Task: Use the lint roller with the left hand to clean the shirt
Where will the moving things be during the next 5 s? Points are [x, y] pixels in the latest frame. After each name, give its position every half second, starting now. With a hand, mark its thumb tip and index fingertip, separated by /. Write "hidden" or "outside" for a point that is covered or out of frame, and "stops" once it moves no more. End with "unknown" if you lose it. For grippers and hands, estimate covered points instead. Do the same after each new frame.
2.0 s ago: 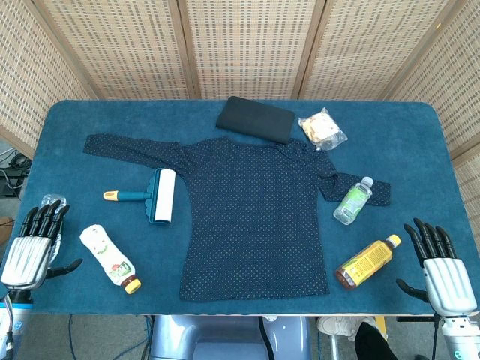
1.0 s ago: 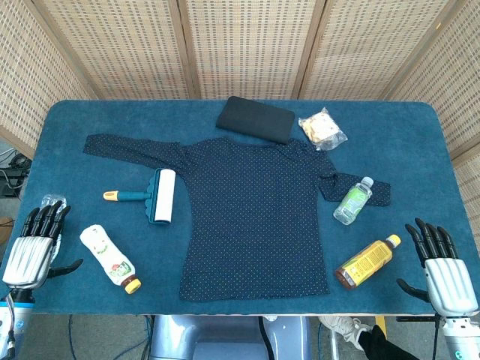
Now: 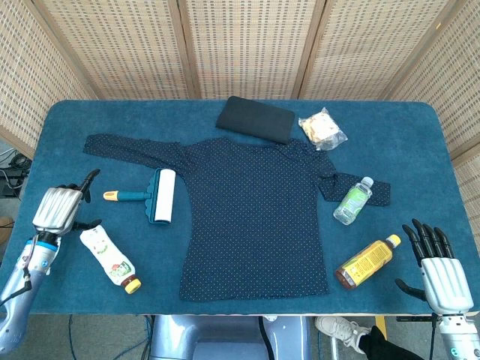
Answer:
teal lint roller with white roll: [153, 196] [153, 196] [153, 196] [153, 196] [153, 196] [153, 196] [153, 195] [149, 193] [146, 193] [149, 193] [163, 194]
left robot hand: [101, 220]/[100, 170] [112, 206]/[113, 181] [118, 203]/[119, 182] [124, 205]/[126, 182] [128, 207]/[129, 186] [128, 205]/[130, 189] [127, 203]/[129, 188] [123, 200]/[125, 186] [118, 200]/[120, 186] [120, 200]/[122, 187] [135, 201]/[137, 187]
right robot hand: [395, 280]/[403, 225] [397, 279]/[404, 224] [399, 277]/[407, 223] [403, 275]/[412, 221] stops

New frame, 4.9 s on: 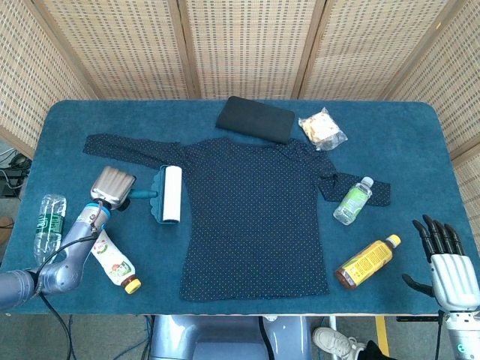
teal lint roller with white roll: [158, 193] [183, 197] [196, 203] [205, 209] [219, 213] [223, 214] [203, 213] [193, 212] [213, 217] [227, 220] [205, 209]
left robot hand: [130, 200]/[132, 187] [154, 202]/[159, 190] [172, 207]/[177, 194] [185, 212]/[190, 200] [201, 217]/[206, 205] [205, 218]/[210, 206] [184, 217]/[189, 205] [173, 217]/[178, 205] [195, 222]/[201, 210] [209, 225]/[214, 213] [182, 215]/[188, 202]

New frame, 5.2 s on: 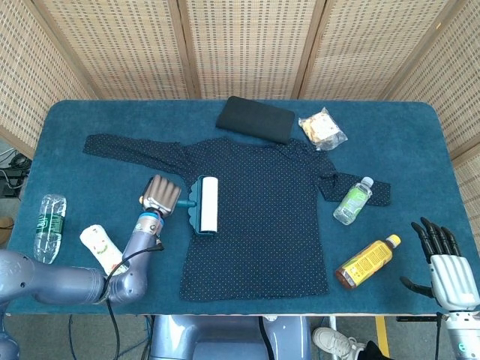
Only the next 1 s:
teal lint roller with white roll: [196, 204] [183, 198] [169, 205]
left robot hand: [172, 211]/[177, 198] [155, 205]/[161, 192] [140, 218]/[157, 173]

